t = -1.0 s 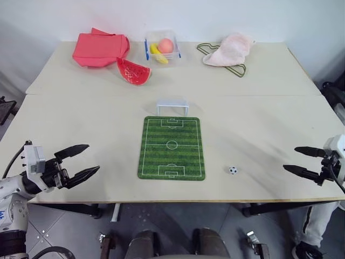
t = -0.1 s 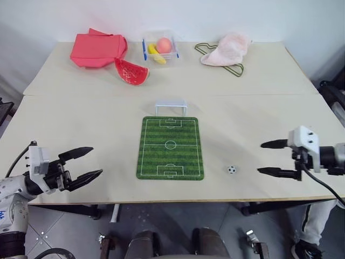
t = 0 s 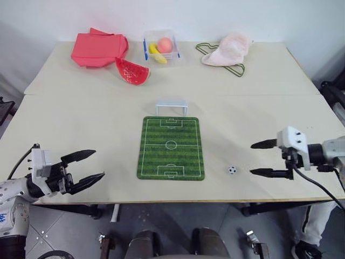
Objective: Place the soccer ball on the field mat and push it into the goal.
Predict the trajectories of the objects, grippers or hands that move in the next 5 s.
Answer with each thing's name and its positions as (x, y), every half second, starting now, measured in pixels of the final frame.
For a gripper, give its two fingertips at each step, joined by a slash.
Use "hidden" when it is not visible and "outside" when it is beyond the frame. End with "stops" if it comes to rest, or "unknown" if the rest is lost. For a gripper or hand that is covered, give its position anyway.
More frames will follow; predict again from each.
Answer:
small black-and-white soccer ball: (233, 170) (232, 170) (219, 160) (216, 147) (223, 133) (230, 126) (236, 124) (240, 126) (243, 129) hidden hidden
right gripper: (250, 147)/(250, 171) (232, 156)/(234, 174) (227, 162)/(228, 167) (227, 148)/(227, 151) (220, 122)/(218, 128) (220, 119)/(217, 127) (225, 119)/(220, 126) (228, 120)/(223, 128) (232, 125)/(227, 132) (228, 132)/(225, 137) (194, 147)/(193, 155)

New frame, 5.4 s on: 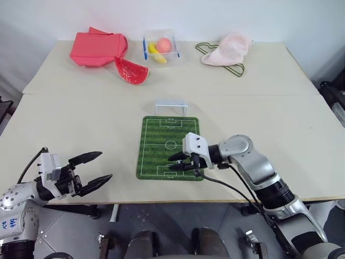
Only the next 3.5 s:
small black-and-white soccer ball: (179, 163) (169, 167) (168, 169) (168, 169) (170, 169) (169, 169) (167, 149) (172, 114)
left gripper: (102, 153)/(113, 175) (104, 158)/(114, 180) (103, 160)/(114, 182) (103, 159)/(114, 181) (103, 155)/(115, 178) (105, 153)/(116, 175) (105, 152)/(116, 173) (104, 149)/(116, 170)
right gripper: (168, 159)/(168, 168) (159, 164)/(160, 172) (157, 166)/(158, 175) (156, 166)/(157, 178) (151, 157)/(153, 165) (159, 167)/(160, 171) (169, 153)/(169, 155) (193, 119)/(193, 120)

